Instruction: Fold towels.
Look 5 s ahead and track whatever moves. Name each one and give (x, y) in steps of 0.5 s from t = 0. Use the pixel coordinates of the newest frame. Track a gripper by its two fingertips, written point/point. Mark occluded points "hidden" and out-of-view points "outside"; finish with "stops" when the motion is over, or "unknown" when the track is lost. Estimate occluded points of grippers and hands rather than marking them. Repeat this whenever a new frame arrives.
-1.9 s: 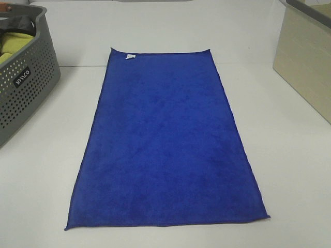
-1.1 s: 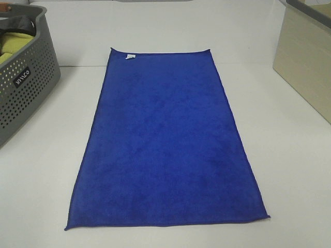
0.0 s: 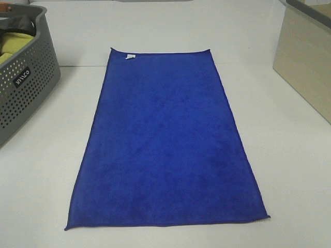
blue towel: (165, 142) (165, 142) (165, 142) (165, 142) (165, 142) (165, 142) (165, 142) (165, 142) (165, 142) (166, 142) (165, 149)
left gripper: outside outside outside outside outside outside outside (77, 169)/(52, 185) (99, 174)/(77, 190) (106, 181)/(96, 190) (98, 195)/(96, 200)
right gripper: outside outside outside outside outside outside outside (255, 169)/(292, 178) (231, 172)/(262, 182) (229, 177)/(243, 184) (240, 190)/(243, 194)

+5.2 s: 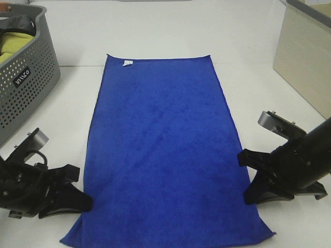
blue towel: (164, 154) (163, 165) (161, 140) (159, 110) (159, 102) (159, 102) (159, 103) (159, 103) (159, 103) (161, 104) (161, 113)
left gripper: (92, 203)/(90, 208) (78, 212)/(76, 218) (84, 147)/(82, 152) (103, 76)/(101, 80) (114, 61)/(112, 64) (121, 61)/(107, 66) (114, 69)/(89, 79) (105, 87)/(79, 98) (110, 106)/(83, 116) (113, 114)/(105, 117) (107, 125)/(104, 126)
right gripper: (245, 197)/(247, 202) (254, 205)/(256, 211) (243, 143)/(245, 148) (221, 79)/(223, 82) (212, 70)/(214, 72) (206, 75)/(219, 78) (206, 79)/(231, 85) (212, 91)/(239, 99) (215, 108)/(242, 117) (217, 114)/(224, 117) (224, 126)/(227, 127)

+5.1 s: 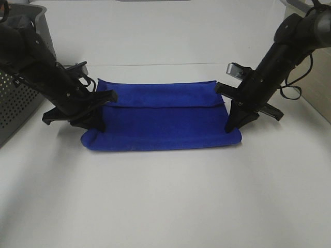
blue towel: (161, 116) (161, 116) (156, 106) (152, 98) (149, 99) (149, 99) (149, 99) (150, 98) (152, 97) (153, 95) (152, 90)
left gripper: (105, 129)/(102, 130) (101, 116)/(99, 117) (100, 101)/(97, 102) (101, 87)/(94, 91) (106, 77)/(80, 90) (103, 79)/(72, 88) (100, 92)/(68, 96) (102, 92)/(73, 96) (105, 89)/(88, 93) (108, 79)/(105, 80) (116, 59)/(113, 60)
right gripper: (226, 130)/(229, 131) (231, 117)/(233, 118) (222, 104)/(225, 106) (212, 95)/(218, 97) (206, 96)/(225, 104) (211, 92)/(232, 100) (213, 85)/(235, 92) stops

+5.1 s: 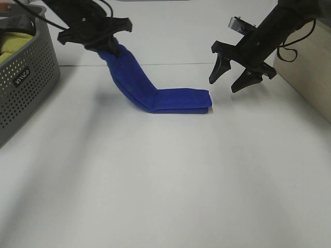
blue towel: (152, 88) (170, 93) (180, 98) stops
left gripper: (118, 53)/(115, 54) (169, 66)/(166, 67) (203, 59)/(184, 74) (189, 34)/(167, 51) (167, 6)/(145, 23) (162, 2)/(139, 17) (147, 3)/(121, 13) outside outside outside outside
right gripper: (210, 83)/(233, 91) (215, 76)/(239, 84) (228, 76)/(253, 83) (203, 71)/(222, 84) (171, 64)/(184, 85) (168, 74)/(181, 94) (184, 63)/(202, 79) outside outside outside outside

